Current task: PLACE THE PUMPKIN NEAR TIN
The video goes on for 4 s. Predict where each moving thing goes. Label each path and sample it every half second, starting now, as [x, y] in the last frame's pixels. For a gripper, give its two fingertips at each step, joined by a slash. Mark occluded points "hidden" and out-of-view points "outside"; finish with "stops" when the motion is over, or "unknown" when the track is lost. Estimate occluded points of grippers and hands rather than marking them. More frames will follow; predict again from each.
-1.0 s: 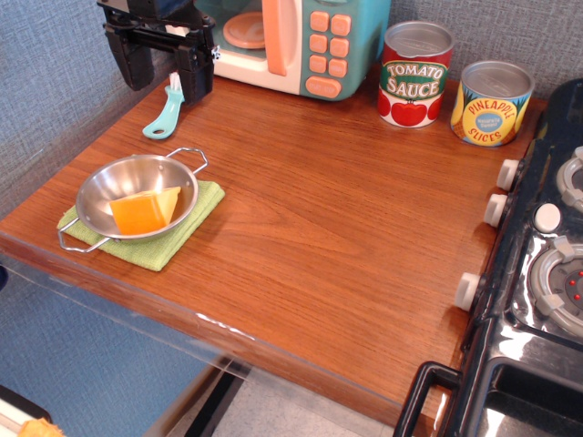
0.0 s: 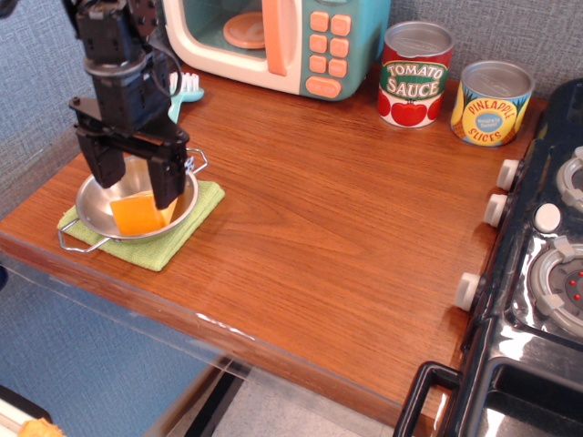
orange cheese wedge: [144, 211] [139, 209] [131, 207] [176, 149] [221, 91] [281, 137] [303, 150] stops
black robot gripper: [108, 185]/[165, 207] [102, 196]/[158, 216] [101, 208]/[153, 225] [147, 146]/[199, 163] [193, 85]/[244, 102] [255, 129]/[300, 148] [279, 140]/[319, 162] [244, 95]/[294, 114] [184, 85]/[241, 104]

